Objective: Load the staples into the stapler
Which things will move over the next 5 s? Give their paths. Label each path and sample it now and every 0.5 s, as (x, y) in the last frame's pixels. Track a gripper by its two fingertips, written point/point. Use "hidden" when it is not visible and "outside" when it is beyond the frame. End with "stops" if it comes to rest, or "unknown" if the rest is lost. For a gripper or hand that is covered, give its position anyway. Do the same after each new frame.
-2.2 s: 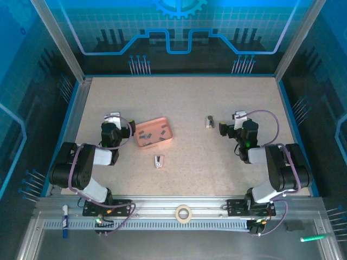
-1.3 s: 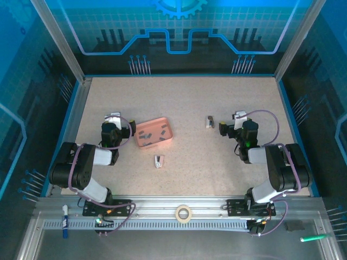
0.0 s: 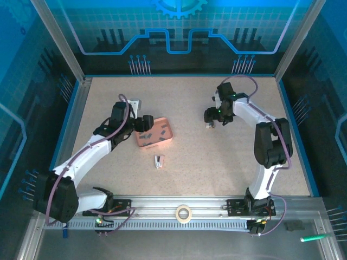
brown and cream stapler: (210, 122) (210, 122) hidden hidden (204, 123) (194, 130) (190, 131) (188, 130) (188, 134) (188, 138) (189, 145)
robot's left gripper: (138, 119)/(151, 119) (139, 122)/(152, 123) (140, 122)/(153, 122) (143, 120)/(156, 120) (160, 120)/(169, 122) (177, 126)/(184, 130) (183, 129)/(188, 135) (183, 129)/(188, 134) (186, 131)/(188, 133) (186, 139)/(186, 142) (186, 146)/(186, 149)
robot's right gripper: (207, 120)/(221, 120) (205, 126)/(215, 125) (207, 127)/(214, 126) (209, 125)/(215, 124) (201, 132)/(207, 130) (192, 138)/(196, 134) (189, 139)/(193, 134) (188, 137)/(192, 131) (187, 138)/(194, 129) (194, 143)/(201, 130) (191, 151)/(193, 140)

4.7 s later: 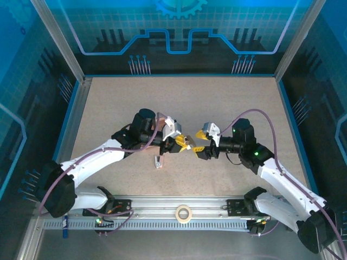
brown and cream stapler: (189, 142) (189, 146) (188, 145) (187, 146) (187, 178) (187, 178) hidden hidden hidden hidden hidden
robot's left gripper: (186, 143)/(186, 146) (186, 147)/(186, 150) (186, 142)/(186, 153) (186, 142)/(186, 152) (185, 137)/(186, 148) (180, 148)/(185, 157) (179, 170)/(188, 179) (179, 174)/(188, 182) (180, 176)/(187, 183) (182, 176)/(186, 180) (182, 155)/(186, 160)
robot's right gripper: (193, 148)/(196, 136) (191, 151)/(192, 142) (191, 148)/(191, 143) (191, 144)/(192, 141) (191, 141)/(194, 134) (202, 150)/(210, 149) (207, 154)/(216, 156) (211, 157)/(220, 159) (212, 158)/(221, 160) (213, 158)/(221, 160) (207, 155)/(216, 156)

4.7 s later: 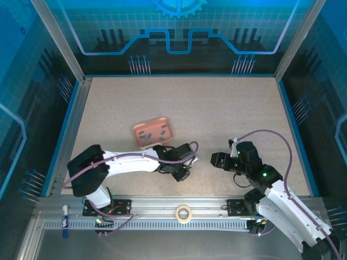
brown and cream stapler: hidden hidden (189, 147) (189, 147) (189, 147) (190, 147) (192, 147) (198, 152) (202, 155) (202, 155) (200, 154)
robot's left gripper: (181, 170)/(184, 175) (184, 150)/(187, 155) (186, 146)/(189, 152) (187, 145)/(189, 152) (187, 145)/(189, 151) (187, 145)/(189, 152) (186, 140)/(192, 156) (179, 140)/(184, 156) (170, 138)/(181, 149) (163, 138)/(175, 147) (160, 138)/(173, 146)
robot's right gripper: (211, 157)/(220, 159) (202, 152)/(210, 151) (196, 155)/(202, 149) (192, 156)/(198, 149) (190, 151)/(196, 146) (190, 149)/(195, 145) (193, 149)/(194, 147) (199, 144)/(201, 141) (201, 149)/(210, 149) (198, 152)/(207, 152) (198, 150)/(202, 150)

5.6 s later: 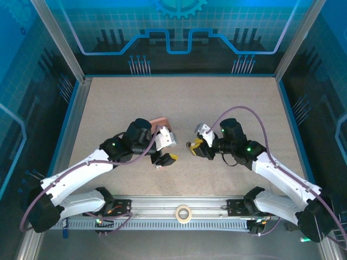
brown and cream stapler: (193, 148) (186, 154) (185, 154) (183, 154) (182, 151) (182, 151) (186, 151) (187, 143) (188, 138) (191, 145) (190, 150)
robot's left gripper: (173, 143)/(177, 157) (179, 149)/(179, 164) (182, 152)/(182, 163) (182, 152)/(182, 155) (178, 149)/(178, 153) (177, 149)/(177, 153) (178, 149)/(178, 153) (182, 141)/(183, 144) (181, 139)/(183, 142) (171, 132)/(181, 147) (161, 130)/(173, 141)
robot's right gripper: (191, 148)/(193, 144) (186, 156)/(186, 152) (185, 157)/(184, 153) (184, 159)/(184, 148) (185, 148)/(192, 142) (182, 150)/(189, 146) (194, 151)/(202, 149) (197, 138)/(203, 139) (195, 131)/(196, 132) (198, 133)/(200, 131) (190, 144)/(190, 141)

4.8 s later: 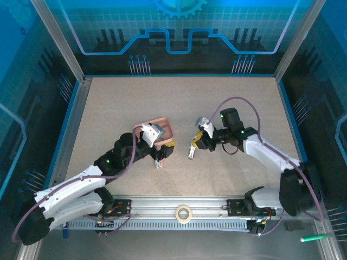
brown and cream stapler: (192, 149) (186, 151) (182, 154) (183, 155) (183, 155) (183, 155) (184, 154) (191, 146) (197, 140) (200, 139) hidden
robot's left gripper: (162, 130)/(174, 142) (160, 132)/(173, 142) (157, 133)/(170, 142) (155, 134)/(169, 143) (151, 135)/(166, 142) (148, 137)/(163, 143) (145, 137)/(161, 142) (144, 138)/(160, 143) (144, 139)/(160, 144) (145, 139)/(161, 143) (139, 143)/(157, 143)
robot's right gripper: (193, 142)/(194, 140) (184, 144)/(185, 142) (181, 148)/(182, 146) (180, 150)/(182, 147) (182, 141)/(189, 136) (181, 154)/(192, 151) (178, 151)/(186, 150) (185, 144)/(189, 144) (198, 133)/(201, 133) (196, 135)/(205, 134) (180, 136)/(192, 135)

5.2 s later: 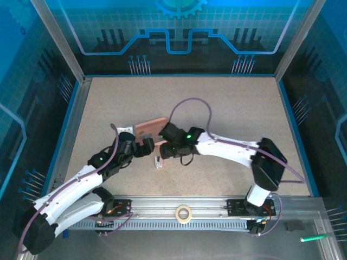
pink and white stapler: (159, 161) (159, 161) (160, 161) hidden hidden (167, 142) (166, 141) (165, 140) (166, 139) (169, 139) (170, 143)
robot's left gripper: (132, 144)/(150, 141) (121, 146)/(137, 137) (121, 147)/(137, 138) (124, 148)/(139, 140) (137, 141)/(150, 139) (153, 138)/(161, 142) (158, 136)/(164, 141) (160, 137)/(165, 141) (163, 138)/(164, 140) (167, 144)/(168, 147) (167, 145)/(167, 149)
robot's right gripper: (165, 153)/(178, 150) (152, 162)/(164, 160) (155, 164)/(165, 162) (158, 163)/(165, 162) (168, 152)/(173, 149) (168, 145)/(171, 141) (166, 145)/(168, 139) (163, 142)/(166, 136) (165, 146)/(169, 135) (176, 153)/(179, 140) (170, 148)/(176, 137)

